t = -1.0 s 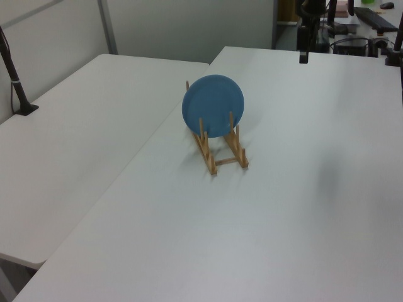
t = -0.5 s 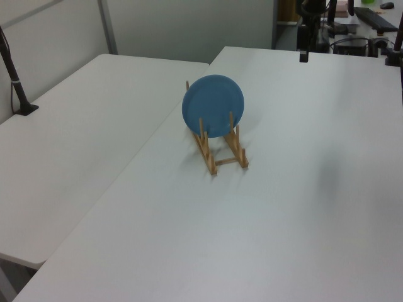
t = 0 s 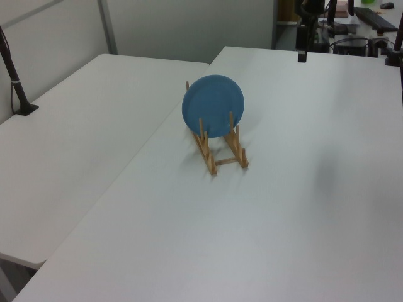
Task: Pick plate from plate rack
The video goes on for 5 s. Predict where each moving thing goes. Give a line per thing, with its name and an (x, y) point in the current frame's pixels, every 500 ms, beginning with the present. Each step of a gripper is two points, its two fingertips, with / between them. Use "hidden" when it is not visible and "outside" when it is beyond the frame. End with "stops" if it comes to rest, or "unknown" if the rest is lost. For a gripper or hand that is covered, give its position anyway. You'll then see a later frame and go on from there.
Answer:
blue plate: (213, 106) (213, 106) (213, 106) (213, 106) (213, 106) (213, 103) (212, 89) (217, 79) (231, 85) (276, 111) (309, 139)
gripper: (309, 49)/(302, 62) (273, 53)/(268, 69) (246, 64)/(242, 85) (235, 76)/(231, 90) (230, 73)/(227, 81) (229, 75)/(228, 79) (227, 65)/(227, 67) (230, 43)/(230, 44) (242, 61)/(241, 62) (275, 86)/(275, 87) (298, 118)/(298, 119)

